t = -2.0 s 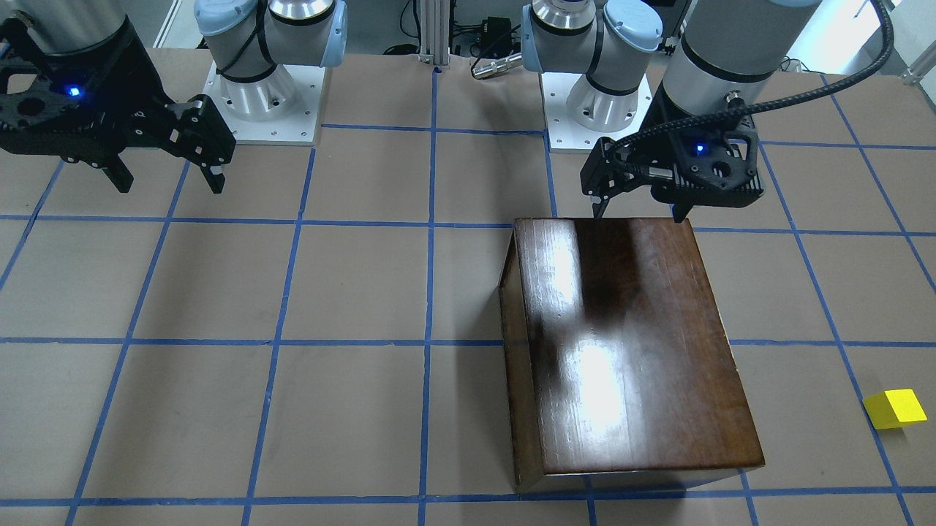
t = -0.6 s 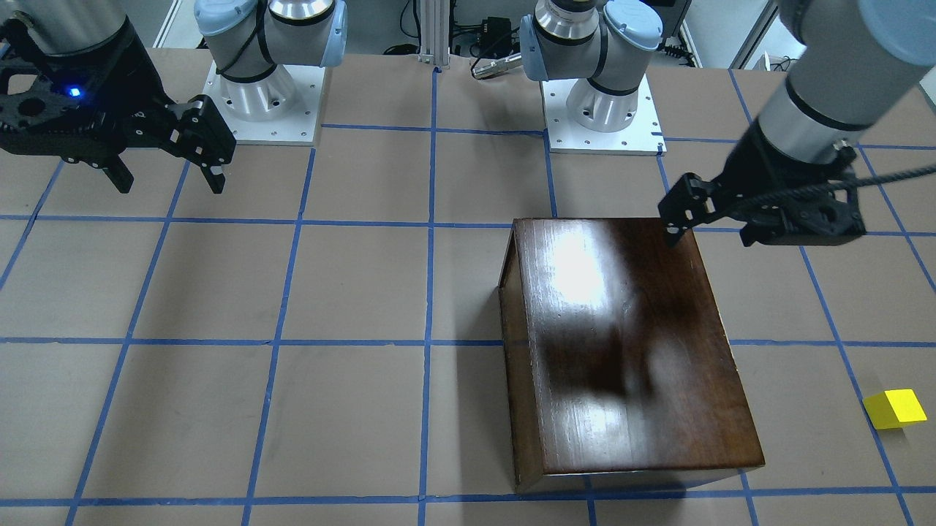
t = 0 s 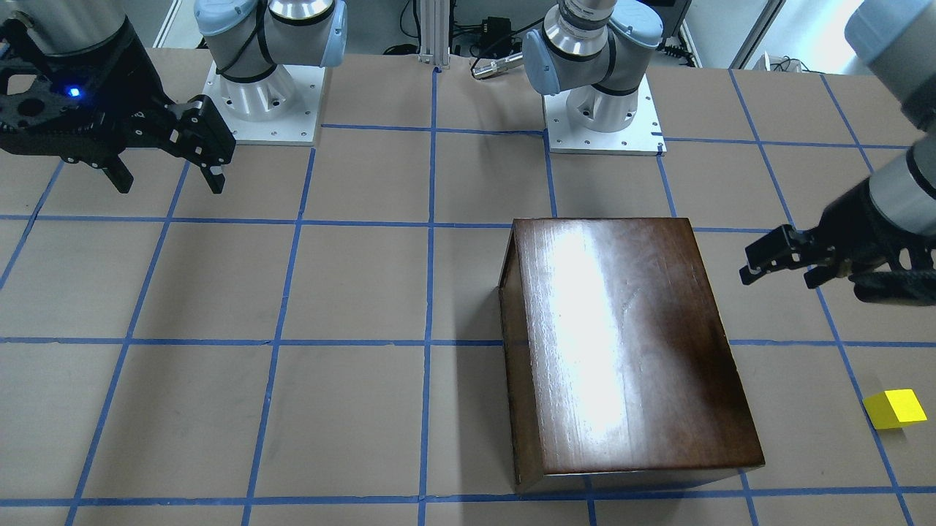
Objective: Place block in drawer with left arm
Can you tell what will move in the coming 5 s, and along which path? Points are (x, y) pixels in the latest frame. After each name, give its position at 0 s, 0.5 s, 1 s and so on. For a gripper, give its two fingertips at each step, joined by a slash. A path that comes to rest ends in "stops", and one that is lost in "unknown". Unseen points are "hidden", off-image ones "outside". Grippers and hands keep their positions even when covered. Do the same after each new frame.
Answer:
light wooden drawer with dark front: hidden hidden hidden hidden hidden hidden hidden hidden hidden (660, 346) (679, 346)
robot's left gripper: (801, 284)/(742, 280) (794, 324)/(742, 318) (775, 331)/(729, 324) (767, 336)/(723, 330) (758, 338)/(716, 332) (751, 339)/(710, 332) (752, 343)/(711, 336) (752, 344)/(711, 337) (761, 345)/(719, 338) (780, 344)/(737, 339) (798, 341)/(756, 337)

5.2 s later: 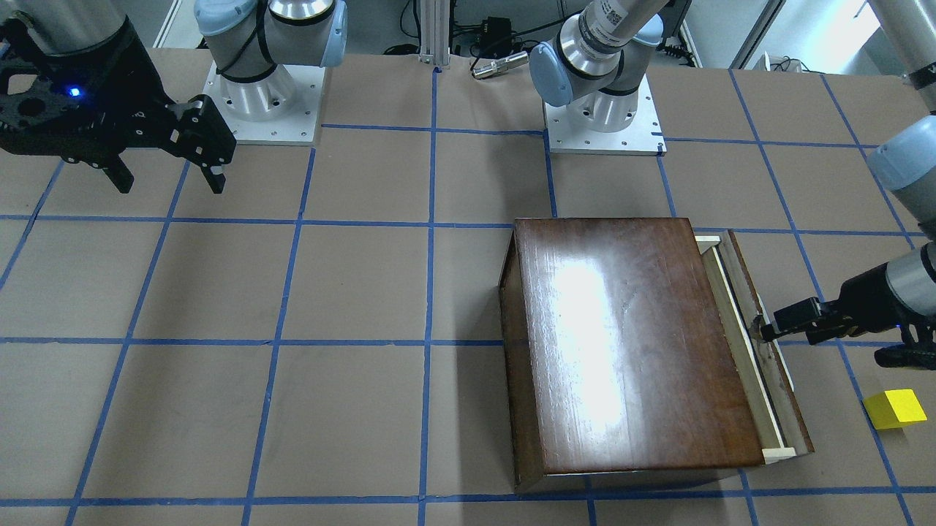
light wooden drawer with dark front: (687, 346) (705, 346) (715, 346) (722, 346) stops
robot's left gripper: (806, 338)/(764, 335) (822, 333)/(782, 331) (832, 330)/(793, 329) (846, 330)/(806, 328) (880, 322)/(833, 314) (918, 333)/(861, 308) (928, 352)/(878, 310) (930, 386)/(891, 335) (934, 414)/(901, 361) (924, 424)/(893, 371) (911, 431)/(882, 379)

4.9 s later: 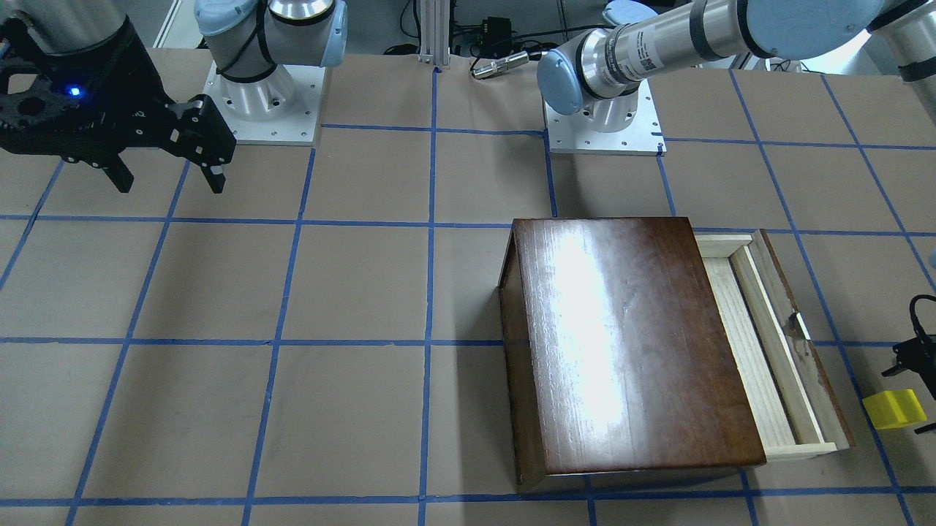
yellow block: (894, 409) (894, 409) (894, 409) (896, 409) (898, 408) (900, 406) (902, 385) (861, 355) (819, 325) (792, 315) (774, 320)
robot's left gripper: (915, 430)/(885, 378) (896, 433)/(870, 383) (900, 434)/(875, 389) (901, 437)/(876, 392) (893, 432)/(876, 401) (899, 427)/(882, 397) (912, 405)/(894, 371) (883, 366)/(865, 330) (805, 338)/(792, 302) (765, 336)/(755, 301) (762, 342)/(753, 308)

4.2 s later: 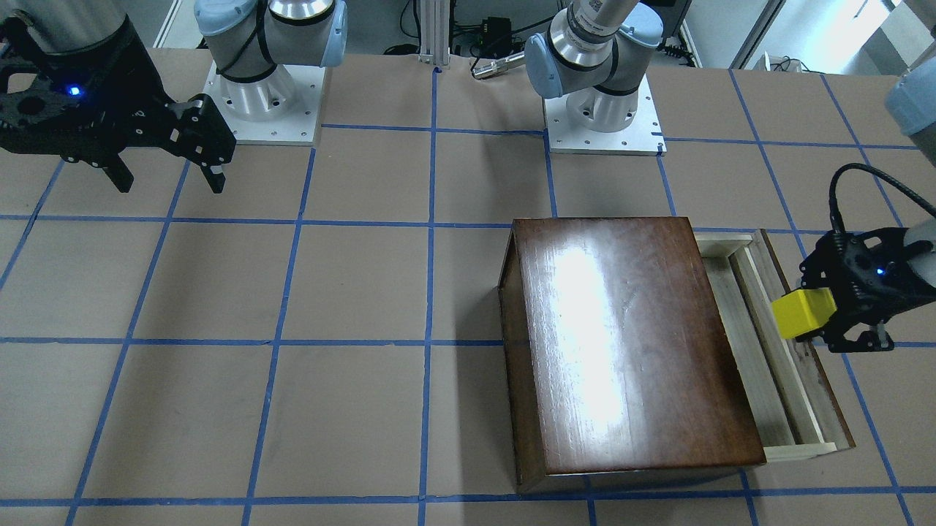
yellow block: (803, 313) (785, 317) (767, 322) (750, 326) stops
robot's left gripper: (782, 335)/(771, 299) (765, 340)/(754, 305) (758, 343)/(749, 309) (751, 346)/(741, 314) (748, 348)/(738, 316) (742, 346)/(733, 313) (753, 353)/(737, 303) (777, 345)/(747, 291) (737, 304)/(686, 250) (683, 249)/(619, 214) (662, 200)/(594, 186)

